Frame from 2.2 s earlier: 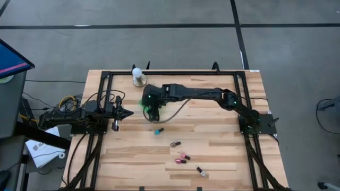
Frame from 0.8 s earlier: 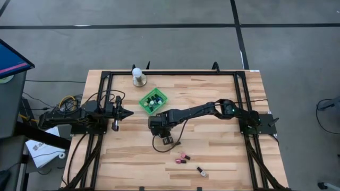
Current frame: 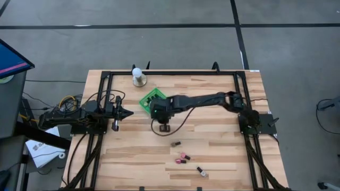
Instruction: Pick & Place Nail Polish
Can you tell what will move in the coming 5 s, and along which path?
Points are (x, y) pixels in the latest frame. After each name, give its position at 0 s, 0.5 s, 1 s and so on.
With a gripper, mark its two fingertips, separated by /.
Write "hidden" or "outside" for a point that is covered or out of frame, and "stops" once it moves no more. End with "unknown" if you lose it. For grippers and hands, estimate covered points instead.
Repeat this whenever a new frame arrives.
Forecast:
teal nail polish bottle: hidden (158, 88) hidden hidden hidden hidden (159, 99) stops
robot's right gripper: (159, 120)/(159, 119) (158, 91)/(159, 90) (157, 97)/(158, 96) (159, 100)/(159, 99) (158, 100)/(160, 98) (156, 99)/(160, 92) (170, 128)/(170, 120) (178, 145)/(177, 138) (177, 149)/(176, 144) (175, 146)/(175, 141) (175, 144)/(174, 139)

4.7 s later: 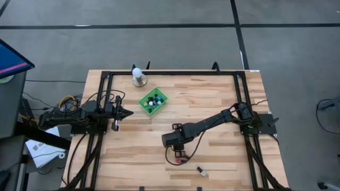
gray nail polish bottle: hidden hidden hidden (175, 144) (172, 142) (162, 131) hidden hidden hidden hidden hidden
robot's right gripper: (175, 146)/(175, 141) (174, 142)/(174, 137) (176, 140)/(176, 135) (176, 139)/(176, 138) (173, 139)/(173, 138) (167, 136)/(167, 134) (151, 105)/(151, 104) (153, 98)/(154, 97) (154, 101)/(155, 100) stops

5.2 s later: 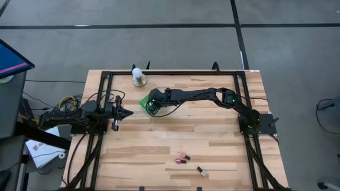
robot's right gripper: (155, 102)/(156, 101) (154, 103)/(157, 100) (168, 113)/(171, 106) (196, 153)/(200, 147) (200, 173)/(204, 165) (200, 171)/(204, 163) (197, 169)/(199, 160) (207, 177)/(204, 167) (209, 180)/(205, 171) (210, 178)/(206, 171) (205, 171)/(204, 169)

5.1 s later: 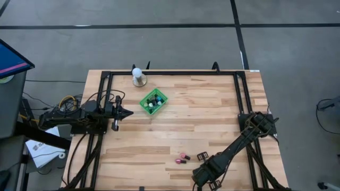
robot's right gripper: (205, 170)/(204, 169) (199, 161)/(198, 160) (176, 140)/(176, 138) (147, 104)/(147, 103) (139, 106)/(140, 105) (142, 103)/(142, 101) (143, 105)/(144, 104) (142, 105)/(144, 102) (151, 104)/(153, 97) (184, 129)/(186, 122) (190, 157)/(192, 150)

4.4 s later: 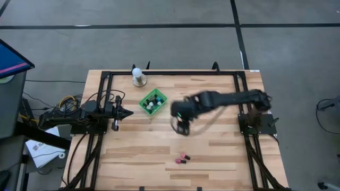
light pink nail polish bottle: (185, 157) hidden hidden (185, 157) (185, 157) (185, 157) (185, 157) (185, 156) (184, 154) (177, 142) (167, 128)
robot's right gripper: (177, 123)/(179, 115) (190, 155)/(192, 148) (185, 158)/(187, 151) (186, 157)/(188, 150) (186, 159)/(188, 152) (184, 160)/(186, 153) (186, 158)/(189, 152) (187, 155)/(188, 151) (189, 155)/(189, 153) (185, 152)/(186, 150) (166, 124)/(166, 123)

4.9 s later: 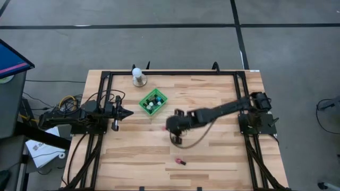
robot's right gripper: (169, 131)/(169, 130) (159, 96)/(160, 95) (155, 98)/(155, 97) (154, 100)/(154, 99) (158, 100)/(157, 99) (160, 103)/(159, 101) (160, 103)/(159, 101) (159, 103)/(158, 101) (162, 105)/(161, 103) (164, 103)/(162, 101) (163, 101)/(162, 95)

